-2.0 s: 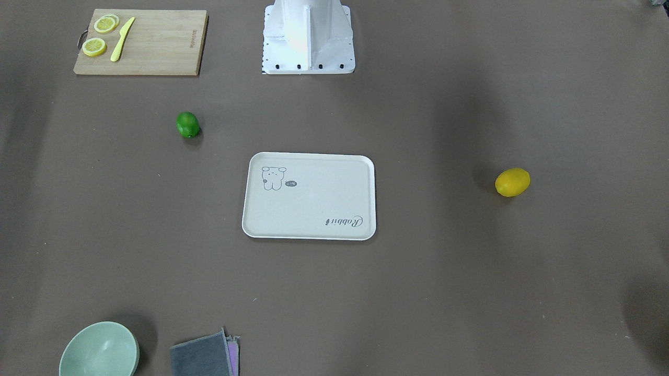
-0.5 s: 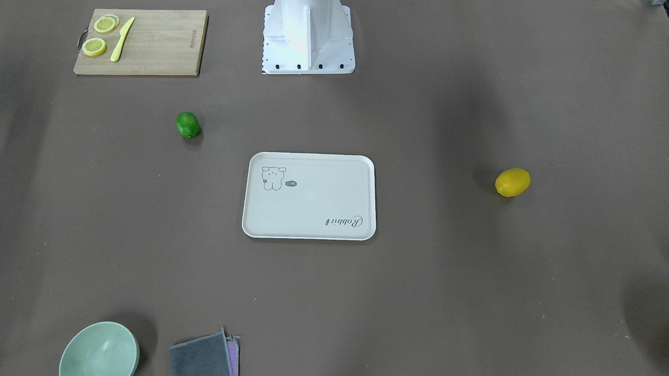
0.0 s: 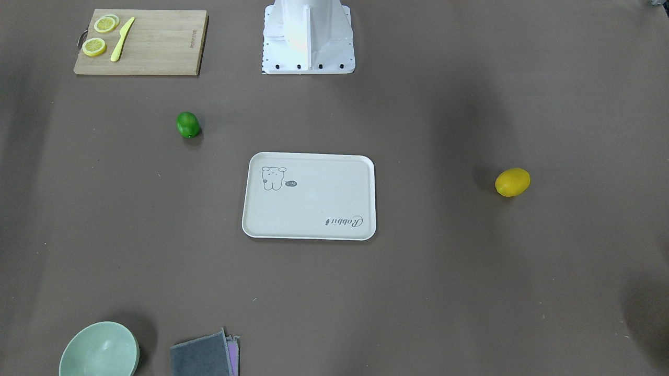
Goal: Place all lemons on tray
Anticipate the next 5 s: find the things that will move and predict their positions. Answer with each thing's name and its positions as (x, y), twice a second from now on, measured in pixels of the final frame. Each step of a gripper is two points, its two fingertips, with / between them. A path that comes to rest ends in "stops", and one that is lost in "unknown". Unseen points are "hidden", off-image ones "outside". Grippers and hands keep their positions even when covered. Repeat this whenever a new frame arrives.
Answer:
yellow lemon: (512, 182) (512, 182) (512, 182) (512, 182) (512, 182) (512, 182) (512, 182) (513, 183) (509, 179) (502, 173) (489, 172)
robot's left gripper: outside outside outside/(628, 142) (602, 179)/(565, 152) (559, 196)/(526, 169) (540, 205)/(510, 179) (533, 204)/(504, 178) (527, 203)/(499, 178) (525, 206)/(499, 180) (512, 191)/(493, 174) (491, 180)/(472, 165)
robot's right gripper: outside outside outside (4, 158)/outside (27, 162)/outside (59, 163)/(18, 186) (83, 159)/(44, 183) (104, 157)/(68, 180) (117, 155)/(81, 179) (123, 155)/(87, 178) (154, 152)/(118, 174)

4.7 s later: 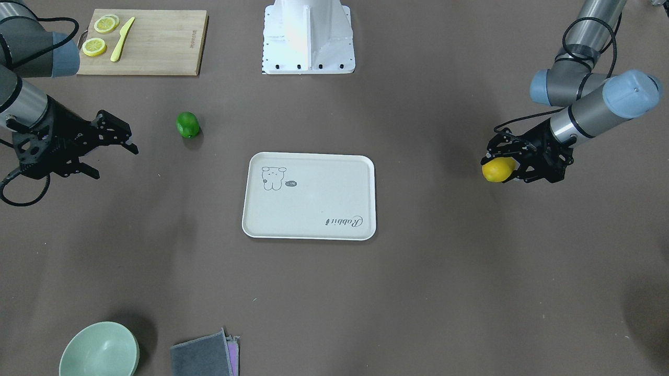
yellow lemon: (499, 169) (480, 175) (457, 184) (428, 191) (406, 191) (387, 189) (371, 190) (357, 191) (343, 192) (337, 194) (336, 194)
green lime: (188, 125) (188, 125) (188, 125) (188, 125) (190, 125) (193, 125) (211, 134) (232, 144) (253, 154) (268, 171) (270, 182)
robot's left gripper: (501, 181)/(482, 165) (481, 184)/(462, 169) (459, 195)/(437, 183) (431, 198)/(408, 187) (402, 201)/(377, 191) (390, 199)/(366, 189) (386, 201)/(362, 191) (368, 208)/(343, 199) (349, 203)/(325, 195) (354, 203)/(320, 193) (370, 213)/(335, 201)
robot's right gripper: (136, 153)/(99, 176) (179, 148)/(144, 169) (199, 140)/(164, 154) (200, 128)/(166, 138) (212, 114)/(180, 124) (206, 118)/(186, 125) (215, 114)/(196, 121) (250, 132)/(230, 139) (269, 147)/(248, 154) (281, 164)/(260, 170) (289, 181)/(268, 185)

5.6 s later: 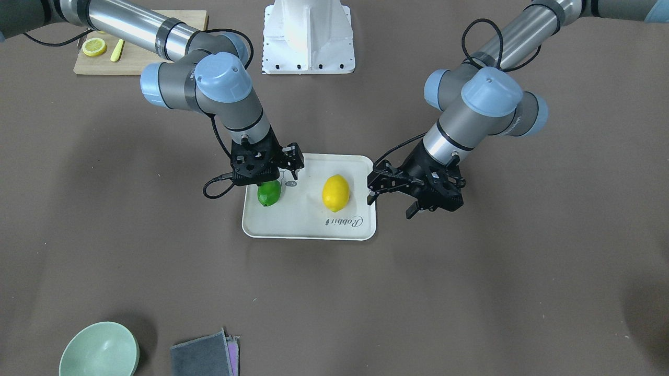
robot's left gripper: (405, 218)/(369, 205) (465, 224)/(427, 212) (614, 214)/(570, 203) outside outside outside outside outside stops
robot's right gripper: (294, 181)/(262, 186) (275, 184)/(236, 195) (167, 200)/(123, 217) (27, 209)/outside outside outside outside stops

